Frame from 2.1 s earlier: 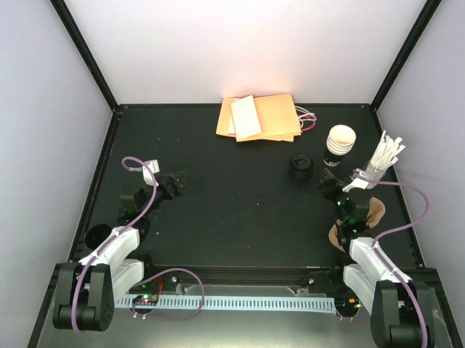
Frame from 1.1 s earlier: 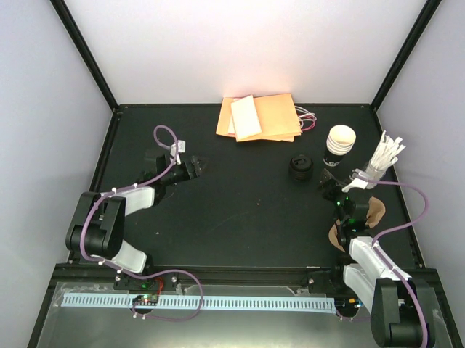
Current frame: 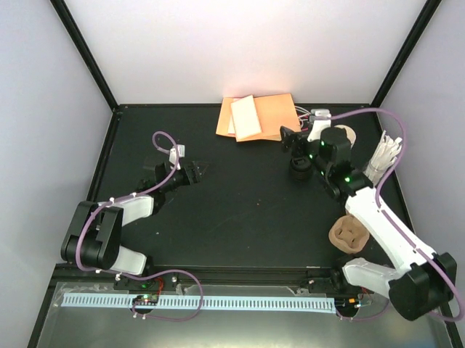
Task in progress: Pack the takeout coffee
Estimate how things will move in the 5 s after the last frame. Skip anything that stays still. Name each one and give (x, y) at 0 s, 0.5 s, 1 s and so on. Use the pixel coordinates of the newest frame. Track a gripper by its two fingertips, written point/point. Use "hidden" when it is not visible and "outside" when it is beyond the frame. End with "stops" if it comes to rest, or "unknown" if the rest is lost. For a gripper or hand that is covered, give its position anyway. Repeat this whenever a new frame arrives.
robot's right gripper: (281, 129)/(309, 127) (258, 118)/(283, 118) (253, 121)/(274, 124) (252, 122)/(271, 128) (255, 137)/(274, 141) (268, 132)/(286, 132) (272, 123)/(287, 122) (276, 119)/(289, 116) (258, 117)/(270, 115) (252, 130)/(264, 132) (251, 131)/(252, 131)

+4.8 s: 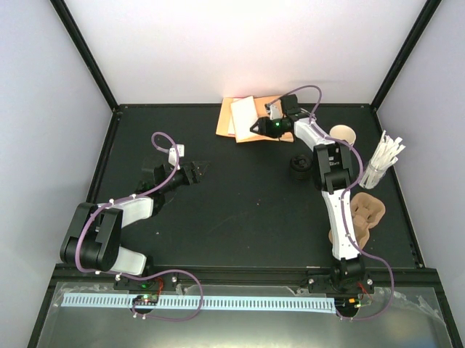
orange paper bag with white handles: (264, 119) (262, 116) (269, 94) (276, 91) (286, 98) (279, 101) (270, 119) (261, 142) (249, 157) (244, 157) (231, 172)
robot's left gripper: (197, 165)/(210, 164) (197, 164)/(210, 163) (196, 164)/(210, 164) (196, 163)/(209, 163) (195, 162)/(208, 162) (186, 161)/(201, 160) (179, 166)/(192, 163) (189, 179)/(200, 176) (207, 190)/(215, 186) (215, 196)/(223, 190) (176, 163)/(197, 166)
robot's right gripper: (251, 130)/(259, 132) (253, 131)/(254, 131) (261, 121)/(261, 121) (265, 123)/(265, 123) (274, 133)/(274, 133) (266, 139)/(266, 139) (260, 152)/(260, 152) (253, 180)/(253, 180) (245, 198)/(245, 198) (241, 200)/(242, 199) (237, 205)/(238, 203)

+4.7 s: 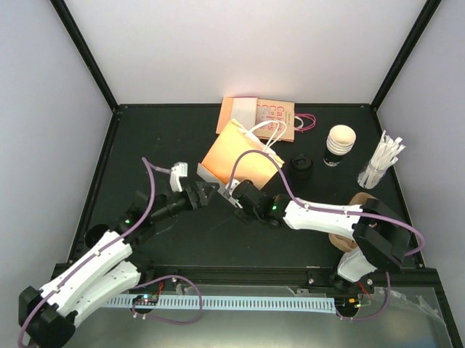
orange paper bag with white handles: (242, 157) (221, 185) (210, 200) (214, 194) (216, 188) (216, 187) (216, 187) (216, 187) (216, 187) (217, 188) (228, 198)
robot's left gripper: (205, 188)/(218, 185) (174, 154)/(199, 159) (171, 158)/(197, 170) (190, 175)/(203, 188) (198, 187)/(207, 199) (205, 194)/(215, 206) (229, 210)/(236, 225) (238, 214)/(244, 229) (240, 221)/(244, 234) (242, 229)/(242, 229) (245, 199)/(245, 199)
robot's right gripper: (239, 201)/(240, 200) (233, 214)/(234, 212) (233, 224)/(238, 211) (233, 224)/(238, 211) (233, 221)/(240, 208) (238, 203)/(250, 191) (255, 193)/(271, 184) (270, 188)/(287, 182) (273, 189)/(293, 183) (273, 190)/(293, 183) (269, 191)/(290, 184)

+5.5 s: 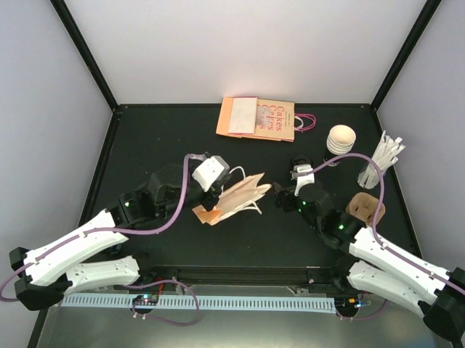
orange paper bag with white handles: (230, 198) (232, 185) (235, 186) (238, 187) (241, 188) (240, 189) (238, 190) (235, 190) (234, 185) (234, 182) (237, 189)
robot's left gripper: (229, 174)/(229, 174) (217, 151)/(217, 151) (229, 155)/(229, 155) (234, 158)/(234, 158) (234, 158)/(234, 158) (234, 158)/(234, 158) (234, 158)/(234, 158) (233, 158)/(233, 158) (200, 150)/(200, 150) (168, 161)/(168, 161) (167, 176)/(167, 176)
robot's right gripper: (274, 184)/(298, 179) (274, 189)/(296, 187) (254, 197)/(268, 199) (246, 199)/(249, 200) (240, 201)/(247, 203) (243, 203)/(246, 203) (242, 204)/(245, 204) (239, 205)/(239, 205) (250, 201)/(250, 201) (272, 197)/(272, 197) (282, 204)/(283, 204)

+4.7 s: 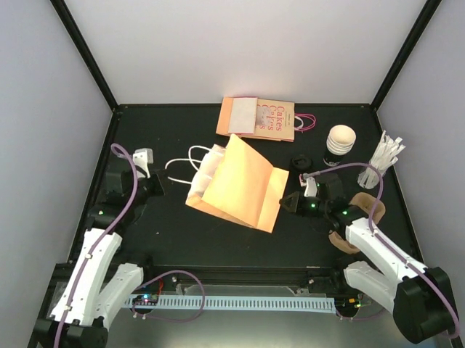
orange paper bag with white handles: (236, 185) (239, 192) (241, 199) (241, 201) (242, 201) (242, 201) (242, 201) (242, 201) (242, 200) (242, 200) (225, 199)
robot's left gripper: (166, 172)/(166, 172) (165, 178)/(165, 178) (156, 177)/(169, 172) (167, 171)/(183, 168) (180, 184)/(189, 181) (185, 190)/(191, 187) (190, 189)/(198, 187) (188, 180)/(198, 179) (183, 174)/(193, 172) (185, 168)/(185, 168) (188, 149)/(188, 149)

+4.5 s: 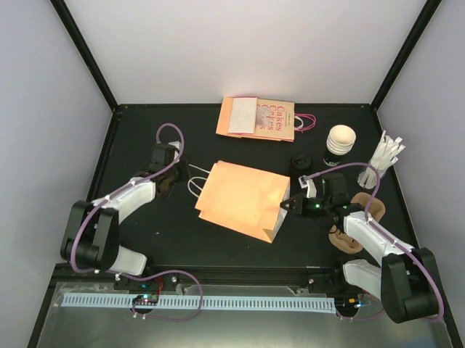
orange paper bag with white handles: (242, 200) (224, 199) (206, 198) (200, 196) (211, 186) stops
robot's left gripper: (185, 168)/(185, 168) (189, 148)/(189, 148) (196, 144)/(196, 144) (215, 156)/(215, 156) (220, 155)/(226, 159) (223, 157)/(230, 161) (220, 161)/(230, 169) (205, 161)/(221, 177) (163, 150)/(190, 156) (161, 150)/(186, 157) (164, 162)/(186, 166)
robot's right gripper: (281, 205)/(281, 205) (281, 206)/(284, 206) (279, 205)/(284, 206) (260, 210)/(265, 210) (256, 200)/(261, 200) (257, 182)/(264, 181) (257, 167)/(277, 168) (256, 164)/(274, 167) (258, 165)/(277, 167) stops

